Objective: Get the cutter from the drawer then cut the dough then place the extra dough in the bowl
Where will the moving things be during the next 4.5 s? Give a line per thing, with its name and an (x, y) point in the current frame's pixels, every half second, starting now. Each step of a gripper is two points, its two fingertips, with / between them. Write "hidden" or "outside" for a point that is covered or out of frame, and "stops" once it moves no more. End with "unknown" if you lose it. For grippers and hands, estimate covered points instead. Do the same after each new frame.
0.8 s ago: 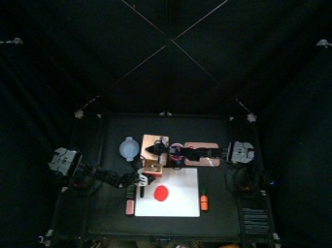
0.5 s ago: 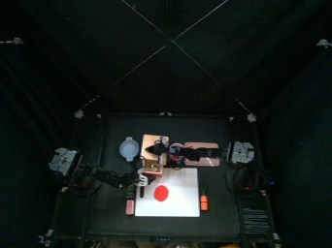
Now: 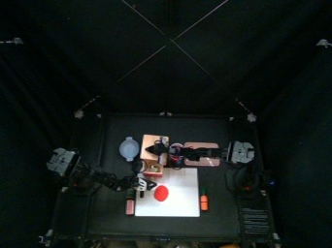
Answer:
left gripper: (157, 185)/(156, 183) (149, 183)/(149, 179) (146, 182)/(146, 177) (145, 181)/(146, 176) stops
right gripper: (145, 149)/(145, 150) (146, 149)/(146, 150) (150, 156)/(150, 158) (154, 163)/(154, 167) (153, 165)/(153, 170) (152, 164)/(152, 170) (152, 165)/(152, 170) (152, 166)/(152, 169) (153, 166)/(153, 168) (154, 164)/(154, 166)

